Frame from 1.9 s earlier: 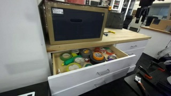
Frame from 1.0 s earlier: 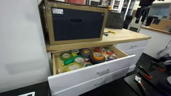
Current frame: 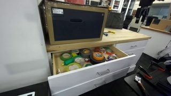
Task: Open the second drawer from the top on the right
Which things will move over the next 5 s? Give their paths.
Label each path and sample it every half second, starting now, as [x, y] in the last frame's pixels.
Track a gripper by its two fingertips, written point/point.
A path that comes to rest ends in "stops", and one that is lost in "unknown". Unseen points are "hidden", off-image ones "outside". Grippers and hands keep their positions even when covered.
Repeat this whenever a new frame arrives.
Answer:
gripper: [141, 22]/[136, 23] [142, 23]/[136, 24] [138, 30]/[131, 31] [138, 33]/[131, 34] [144, 35]/[136, 35] [148, 37]/[140, 38] [153, 40]/[144, 41] [155, 42]/[146, 43] [154, 42]/[145, 43] [152, 46]/[143, 47] [159, 55]/[149, 55]

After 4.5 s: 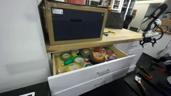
gripper: [152, 47]/[143, 48] [159, 55]/[149, 55] [157, 59]/[148, 58] [152, 58]/[145, 56] [151, 58]/[144, 56] [151, 59]/[144, 56] [151, 59]/[143, 56] [148, 60]/[142, 57] [145, 59]/[139, 55] [143, 58]/[137, 54] [138, 58]/[133, 54]

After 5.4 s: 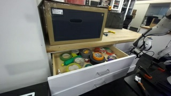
white drawer with metal handle: [131, 56] [131, 56] [131, 56] [131, 56] [131, 56] [132, 56] [135, 57] stops
gripper: [136, 58]/[131, 54] [136, 59]/[131, 55] [136, 59]/[131, 55] [136, 59]/[131, 55] [137, 60]/[132, 56] [139, 61]/[134, 57] [148, 59]/[143, 54] [158, 55]/[154, 49] [154, 58]/[150, 52] [147, 54]/[143, 49] [148, 54]/[143, 50]

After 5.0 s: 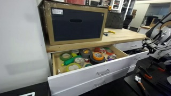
white drawer with metal handle: [136, 58] [136, 58] [136, 58] [136, 58] [137, 58] [139, 59] [140, 60] [142, 61] stops
gripper: [148, 54]/[143, 50] [146, 55]/[141, 51] [139, 56]/[134, 52] [139, 58]/[134, 55] [142, 60]/[136, 57] [148, 63]/[140, 61] [151, 65]/[143, 63] [150, 61]/[142, 57] [148, 55]/[141, 51] [149, 48]/[141, 44] [148, 43]/[140, 40]

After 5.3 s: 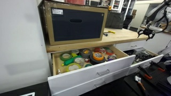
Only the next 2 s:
gripper: [146, 41]/[138, 38] [145, 35]/[137, 32] [147, 27]/[140, 25] [149, 22]/[141, 20] [148, 17]/[141, 14]

